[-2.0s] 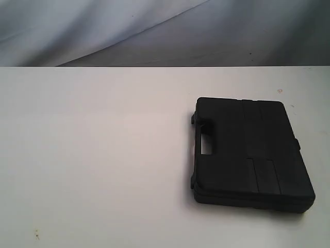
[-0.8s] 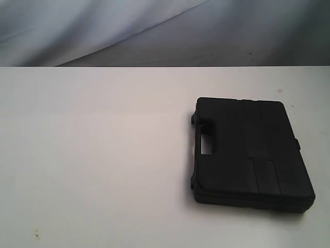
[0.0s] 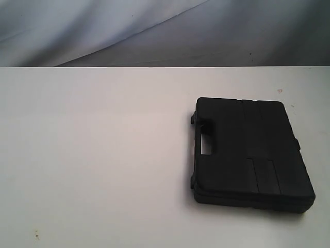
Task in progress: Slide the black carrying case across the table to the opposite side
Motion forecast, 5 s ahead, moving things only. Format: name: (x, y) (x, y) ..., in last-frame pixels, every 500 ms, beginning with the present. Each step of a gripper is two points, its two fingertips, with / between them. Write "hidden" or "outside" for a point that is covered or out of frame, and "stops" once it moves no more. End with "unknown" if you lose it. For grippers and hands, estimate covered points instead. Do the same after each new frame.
robot's right gripper: outside outside outside outside outside (305, 57)/(305, 57) (228, 126)/(228, 126) (202, 131)/(202, 131) (197, 131)/(197, 131) (190, 127)/(199, 127) (189, 139)/(206, 140)

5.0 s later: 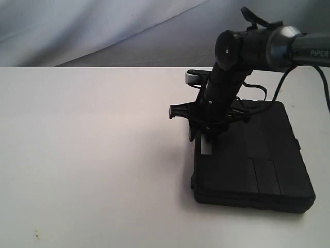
black carrying case: (251, 153) (251, 153) (251, 153) (251, 153) (218, 148) (191, 144) (186, 142) (186, 142) (186, 142) (188, 142) (191, 142)
robot's right gripper: (189, 139)/(206, 140) (187, 140)/(204, 140) (190, 140)/(204, 140) (189, 149)/(202, 150) (182, 148)/(189, 149) (135, 147)/(142, 147) (133, 143)/(140, 144) (133, 142)/(140, 143) (132, 142)/(140, 143) (134, 141)/(146, 142) (139, 131)/(150, 131)

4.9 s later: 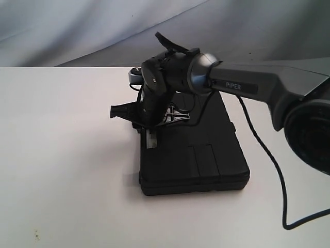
robot's right gripper: (139, 131)/(150, 132) (153, 86)/(155, 86) outside outside outside outside outside outside outside outside outside

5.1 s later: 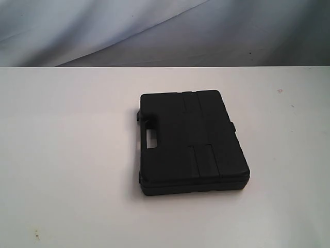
robot's left gripper: outside outside outside outside outside outside outside outside outside (92, 114)/(92, 114) (134, 144)/(134, 144)

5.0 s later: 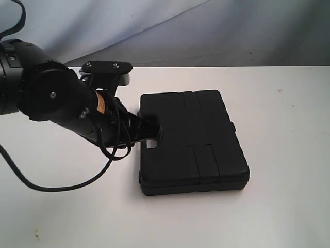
black carrying case: (191, 142) (191, 142) (191, 142) (191, 142) (189, 142) (185, 142) (175, 143) (134, 144) (85, 149) (74, 150) (73, 150)
robot's left gripper: (134, 144)/(134, 144) (147, 147)/(147, 147) (140, 126)/(155, 126) (135, 139)/(155, 139) (131, 142)/(150, 140) (138, 137)/(148, 136) (134, 137)/(141, 137) (94, 137)/(100, 137) (41, 143)/(48, 144) (35, 143)/(43, 144) (37, 143)/(44, 144)

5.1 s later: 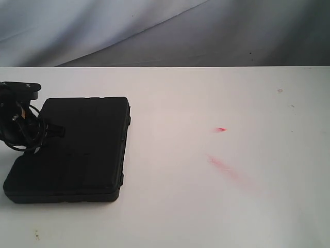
robot's left gripper: (36, 143)/(45, 144) (30, 136)/(47, 137) (24, 112)/(41, 113) (36, 108)/(36, 108) (50, 72)/(50, 72) outside outside outside outside outside outside

